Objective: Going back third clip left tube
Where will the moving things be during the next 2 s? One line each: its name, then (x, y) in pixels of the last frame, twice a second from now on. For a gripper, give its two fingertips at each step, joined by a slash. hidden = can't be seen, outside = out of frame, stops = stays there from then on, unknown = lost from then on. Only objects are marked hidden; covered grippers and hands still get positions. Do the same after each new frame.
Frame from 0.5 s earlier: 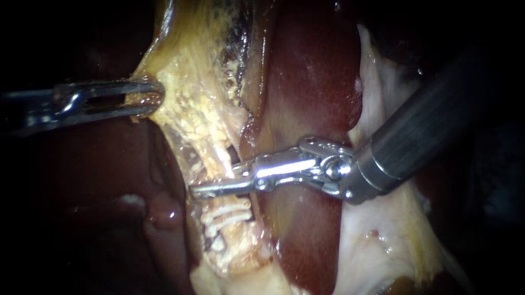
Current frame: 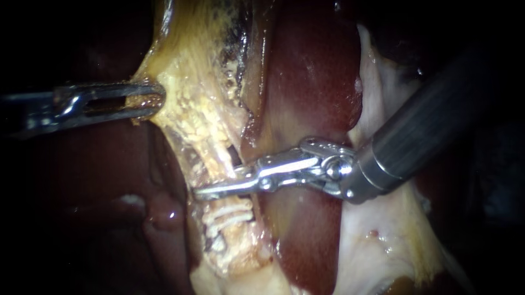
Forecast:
white surgical clip: (218, 188) (223, 187) (218, 177) (226, 178) (231, 178)
yellowish gallbladder with duct: (206, 112) (205, 112) (204, 113) (212, 116) (217, 117)
left gripper: (164, 91)/(162, 102) (164, 93)/(162, 104) (163, 93)/(162, 105) (181, 101)/(179, 111) (192, 105)/(189, 115)
right gripper: (194, 194)/(199, 185) (231, 205)/(225, 170) (270, 220)/(260, 173) (296, 203)/(285, 153) (311, 193)/(299, 141)

